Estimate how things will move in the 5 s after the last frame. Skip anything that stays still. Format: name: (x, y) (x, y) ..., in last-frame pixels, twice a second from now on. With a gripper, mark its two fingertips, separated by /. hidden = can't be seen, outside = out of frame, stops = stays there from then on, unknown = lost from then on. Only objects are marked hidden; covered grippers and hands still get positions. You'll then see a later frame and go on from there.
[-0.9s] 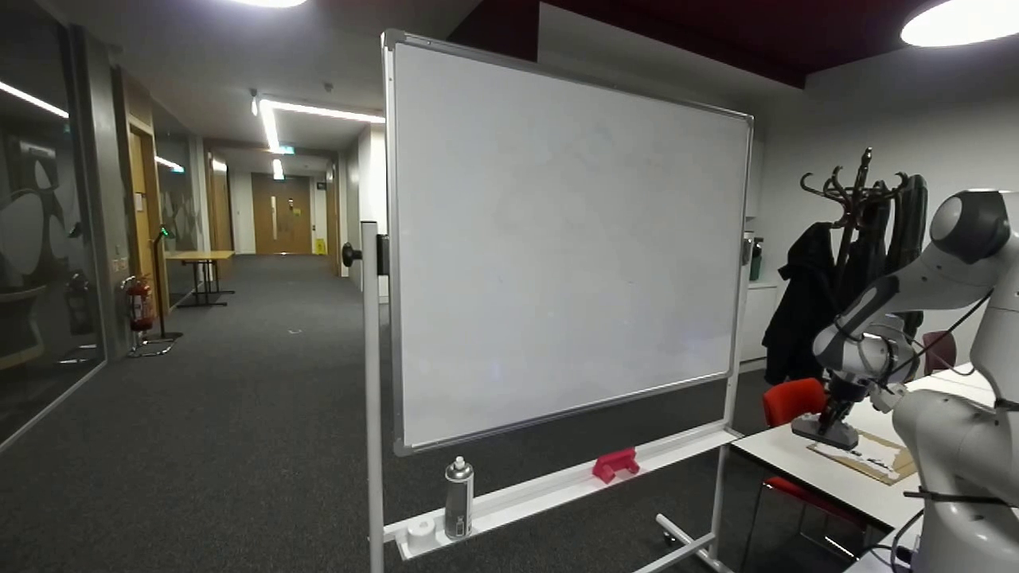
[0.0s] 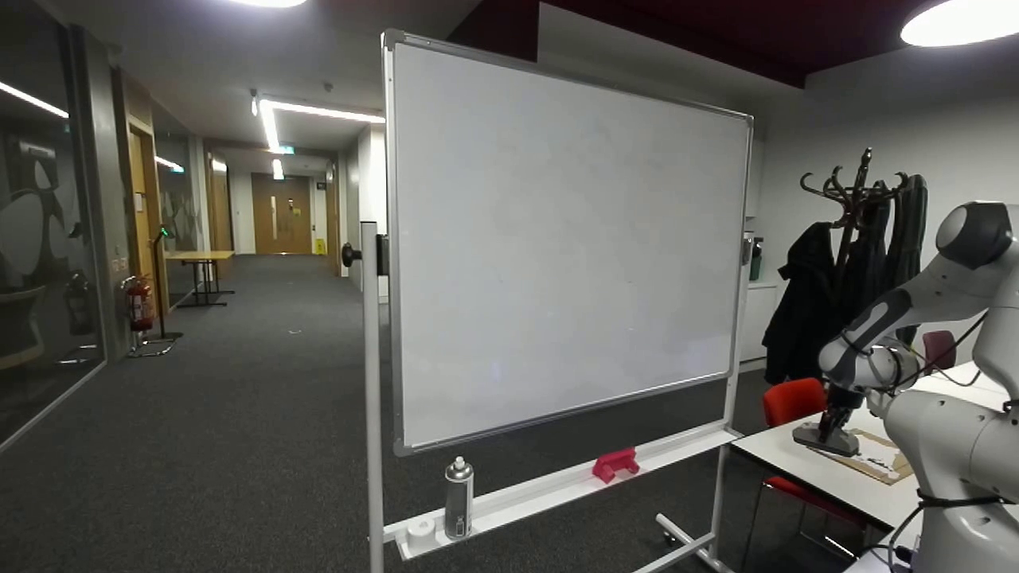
grey whiteboard eraser: (825, 439) (811, 442) (809, 444) (809, 446) (802, 444) (799, 443) (798, 445) (795, 451) stops
gripper: (834, 437)/(825, 443) (819, 439)/(809, 445) (818, 441)/(807, 446) (819, 446)/(808, 450) (809, 443)/(798, 448) (808, 439)/(798, 446) (806, 442)/(796, 449) (803, 448)/(793, 455) (805, 446)/(790, 456) (805, 442)/(789, 451) (804, 431)/(788, 441)

